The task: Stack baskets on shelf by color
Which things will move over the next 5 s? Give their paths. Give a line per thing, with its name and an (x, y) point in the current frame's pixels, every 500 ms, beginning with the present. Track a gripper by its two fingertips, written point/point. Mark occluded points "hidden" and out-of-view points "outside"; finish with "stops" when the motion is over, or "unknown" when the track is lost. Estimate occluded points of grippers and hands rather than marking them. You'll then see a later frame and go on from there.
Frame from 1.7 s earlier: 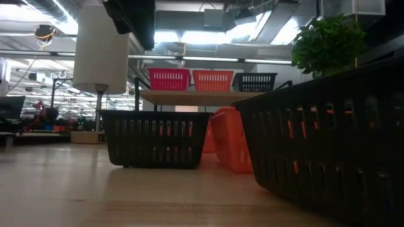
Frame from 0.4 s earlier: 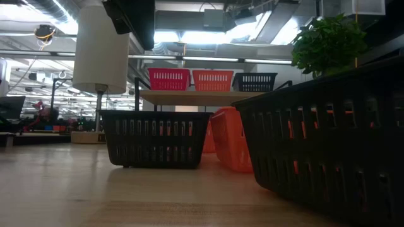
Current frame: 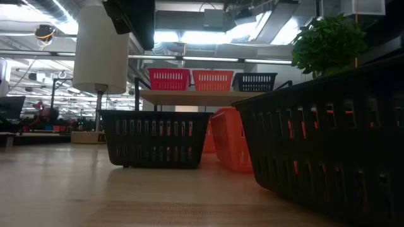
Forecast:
robot's left gripper: (153, 47)/(153, 47) (153, 47)/(153, 47) (153, 47)/(153, 47) (153, 47)/(153, 47) (153, 47)/(153, 47) (153, 47)/(153, 47) (152, 47)/(152, 47) (152, 48)/(152, 48) (174, 36)/(174, 36) (184, 27)/(184, 27) (180, 25)/(180, 25)

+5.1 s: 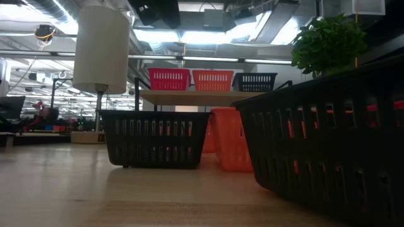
black slotted basket: (155, 139) (155, 139) (155, 139) (151, 139) (149, 139) (148, 139) (148, 139) (148, 139) (148, 139) (146, 139) (143, 139)
black slotted basket: (357, 145) (357, 145) (357, 145) (356, 145) (356, 145) (355, 145) (355, 145) (355, 145) (355, 145) (354, 145) (348, 143)
orange slotted basket: (278, 139) (278, 139) (278, 139) (276, 139) (275, 139) (274, 139) (274, 139) (274, 139) (274, 139) (273, 139) (267, 139)
red slotted basket: (393, 125) (393, 125) (393, 125) (393, 121) (392, 120) (391, 120) (391, 120) (391, 120) (391, 120) (390, 119) (385, 107)

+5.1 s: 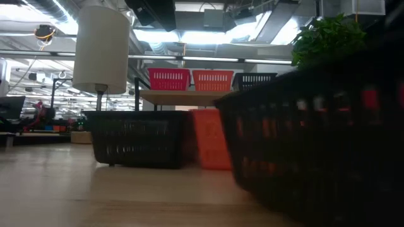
black slotted basket: (142, 139) (128, 139) (119, 138) stops
orange slotted basket: (265, 139) (254, 140) (247, 140) stops
red slotted basket: (384, 101) (369, 66) (369, 82) (341, 33) (303, 44) (297, 112) hidden hidden hidden hidden hidden
robot's left gripper: (175, 27)/(174, 26) (173, 28)/(173, 27) (173, 28)/(173, 27) (164, 37)/(163, 36) (120, 32)/(119, 32) (104, 24)/(102, 24) (82, 42)/(80, 41) (18, 25)/(15, 24) (92, 47)/(91, 46) (108, 73)/(107, 72) (121, 75)/(120, 75)
robot's right gripper: outside (376, 34)/(376, 35) (364, 55)/(364, 55) outside (290, 29)/(290, 29) (273, 101)/(273, 101) (274, 100)/(271, 101) (230, 72)/(227, 76) (290, 88)/(286, 87) (365, 40)/(337, 54) outside

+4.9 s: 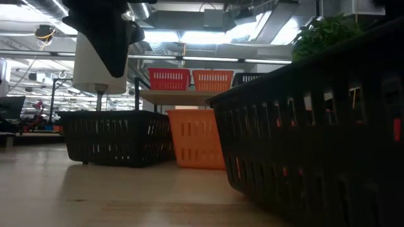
black slotted basket: (341, 137) (340, 135) (328, 44) hidden hidden (254, 13) (252, 65) (254, 67) (254, 64) (254, 70) (255, 80)
robot's left gripper: (121, 75)/(120, 75) (122, 75)/(121, 74) (122, 75)/(121, 74) (92, 67)/(90, 66) (147, 51)/(147, 51) (145, 55)/(145, 55) (146, 56)/(146, 57) (149, 60)/(149, 60) stops
robot's right gripper: outside outside outside outside outside (265, 5)/(265, 5) (263, 59)/(263, 59) (267, 66)/(267, 66) (266, 58)/(266, 58) stops

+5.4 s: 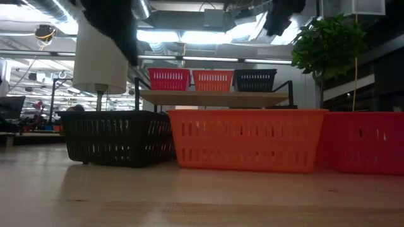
orange slotted basket: hidden hidden hidden hidden hidden hidden (192, 68) (206, 32) (209, 40) (210, 59) (211, 78)
robot's left gripper: (136, 65)/(136, 65) (81, 78)/(79, 78) (163, 85)/(163, 85) (164, 101)/(160, 103) (167, 126)/(157, 130) (162, 125)/(161, 126) (173, 28)/(173, 28) (212, 6)/(212, 6) (202, 54)/(202, 54) (201, 59)/(201, 59) (206, 55)/(207, 56)
robot's right gripper: (277, 24)/(271, 35) (306, 6)/(296, 19) (342, 17)/(330, 28) (356, 5)/(340, 18) (356, 5)/(339, 17) (353, 4)/(337, 16) (356, 6)/(340, 18) (393, 1)/(371, 15) outside/(401, 0) outside outside

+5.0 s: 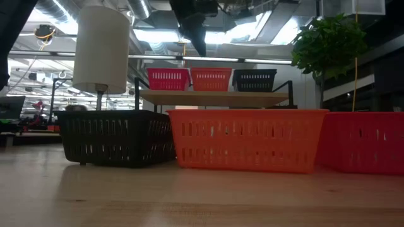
black slotted basket: (117, 138) (117, 138) (117, 138) (117, 138) (116, 138) (107, 136) (89, 134) stops
orange slotted basket: (247, 140) (247, 140) (244, 140) (241, 139) (239, 138) (228, 132) (223, 139) stops
robot's left gripper: (206, 55)/(207, 56) (215, 24)/(211, 16) (197, 99)/(187, 97) (181, 112)/(170, 110) (252, 94)/(246, 94) (207, 154)/(196, 156) (236, 153)/(242, 150) (229, 92)/(226, 88) (174, 95)/(159, 99) (185, 98)/(168, 103) (178, 115)/(160, 119)
robot's right gripper: outside outside/(388, 1) outside outside outside outside outside outside outside outside outside

